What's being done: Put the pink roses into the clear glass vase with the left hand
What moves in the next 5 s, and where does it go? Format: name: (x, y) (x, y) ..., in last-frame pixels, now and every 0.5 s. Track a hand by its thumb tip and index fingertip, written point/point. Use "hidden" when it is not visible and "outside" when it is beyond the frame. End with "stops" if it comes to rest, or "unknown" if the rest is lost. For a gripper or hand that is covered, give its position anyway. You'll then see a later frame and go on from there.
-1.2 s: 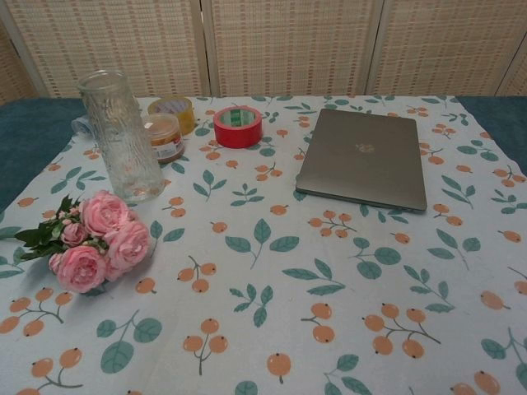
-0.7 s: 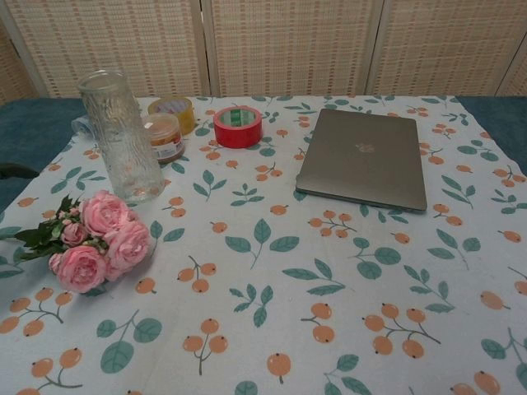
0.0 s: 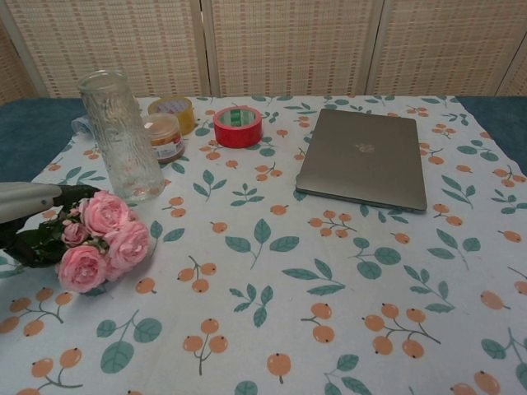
pink rose bouquet: (87, 242) (89, 233) (36, 112) (31, 27) (70, 21) (98, 30) (102, 39) (102, 45) (108, 47) (85, 48) (83, 48)
left robot hand: (63, 256)/(99, 192) (68, 247)/(86, 206) outside outside outside outside (96, 33)/(96, 14) (103, 67)/(91, 25) (101, 96)/(87, 21) (56, 106)/(36, 28) outside

